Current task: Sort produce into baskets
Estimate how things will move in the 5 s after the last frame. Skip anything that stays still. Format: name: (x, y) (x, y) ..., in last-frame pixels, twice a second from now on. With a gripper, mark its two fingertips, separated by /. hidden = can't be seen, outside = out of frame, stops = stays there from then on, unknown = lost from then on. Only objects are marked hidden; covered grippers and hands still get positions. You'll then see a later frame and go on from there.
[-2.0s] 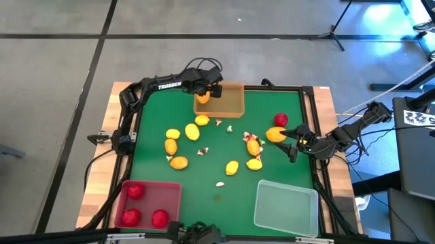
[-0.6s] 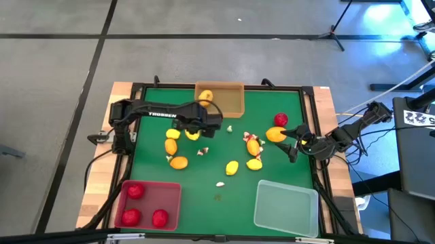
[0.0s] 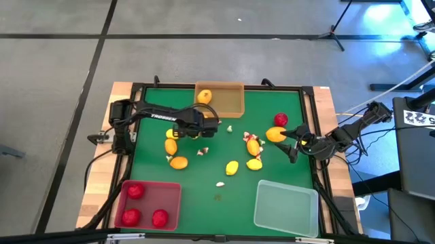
large yellow lemon: (192, 131) (192, 131) hidden (199, 125) (204, 110) (206, 99) (211, 88) (215, 88) (218, 91) (219, 94) (219, 97)
robot's left gripper: (188, 134)/(201, 134) (190, 132)/(202, 132) (191, 135)/(203, 135) (202, 131)/(214, 130) (204, 110)/(215, 108) (201, 102)/(211, 103) (206, 93)/(217, 93) (214, 93)/(224, 92) stops

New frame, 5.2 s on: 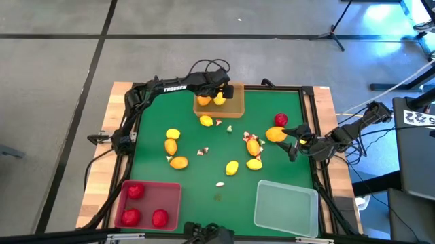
small orange mango: (171, 146) (171, 146) (171, 146) (171, 146) (171, 146) hidden hidden (184, 141) (197, 115) (214, 93) (224, 89)
robot's left gripper: (213, 93)/(225, 94) (219, 89)/(230, 95) (192, 112)/(205, 121) (170, 134)/(185, 139) (167, 145)/(181, 146) (165, 148)/(178, 147) (164, 146)/(176, 145) (175, 146)/(185, 145) (199, 120)/(207, 118) (215, 95)/(222, 92) (232, 89)/(240, 86)

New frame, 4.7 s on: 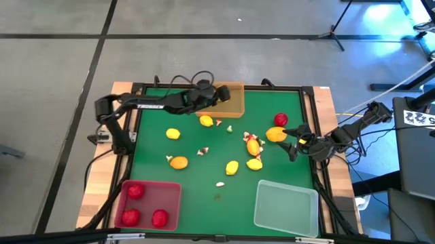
small orange mango: (220, 91) (227, 88) (230, 89) (232, 91) (232, 94) (233, 99) (231, 102) stops
robot's left gripper: (223, 94)/(230, 91) (232, 87)/(240, 85) (233, 86)/(242, 85) (230, 89)/(239, 89) (231, 87)/(240, 89) (229, 86)/(240, 88) (237, 88)/(246, 93) (207, 107)/(213, 118) (177, 122)/(181, 133) (176, 129)/(178, 141) (174, 131)/(175, 142)

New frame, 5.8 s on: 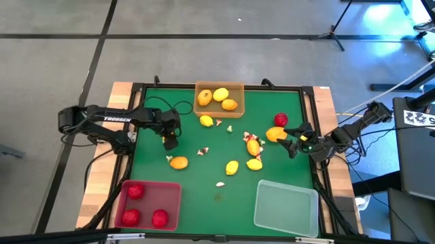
small yellow lemon: (173, 134) (192, 114) (212, 98) (229, 91) (232, 90) (232, 94) (232, 97) stops
robot's left gripper: (173, 133)/(175, 139) (189, 118)/(193, 124) (211, 90)/(216, 94) (232, 86)/(238, 89) (233, 83)/(239, 85) (232, 82)/(241, 86) (238, 93)/(242, 102) (208, 138)/(208, 152) (180, 153)/(183, 166) (175, 156)/(179, 168) (178, 157)/(181, 167)

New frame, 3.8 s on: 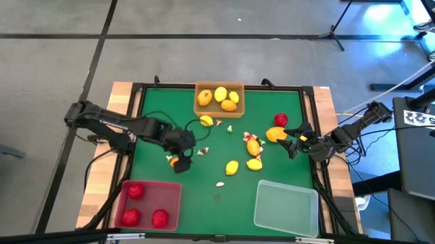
orange mango: (179, 163) (181, 161) (183, 160) (185, 158) (205, 113) (209, 102) (208, 101) (210, 106) (209, 108) stops
robot's left gripper: (189, 149)/(191, 162) (178, 157)/(181, 170) (178, 156)/(181, 168) (185, 156)/(189, 164) (206, 110)/(213, 117) (209, 102)/(217, 107) (207, 100)/(216, 106) (209, 99)/(218, 106) (216, 118)/(221, 130) (210, 117)/(215, 129) (204, 127)/(210, 138)

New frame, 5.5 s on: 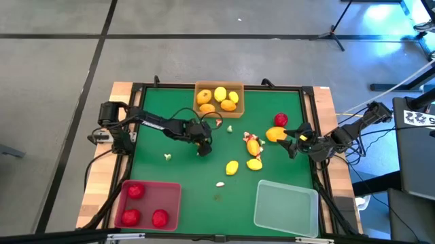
yellow lemon: hidden hidden (213, 97) (215, 100) (216, 104) hidden hidden (217, 106) stops
robot's left gripper: (204, 135)/(209, 144) (210, 129)/(215, 136) (216, 90)/(223, 95) (215, 92)/(222, 96) (216, 91)/(225, 96) (242, 93)/(247, 104) (257, 103)/(261, 114) (268, 109)/(271, 120) (278, 115)/(281, 127) (279, 121)/(282, 133) (278, 127)/(280, 138)

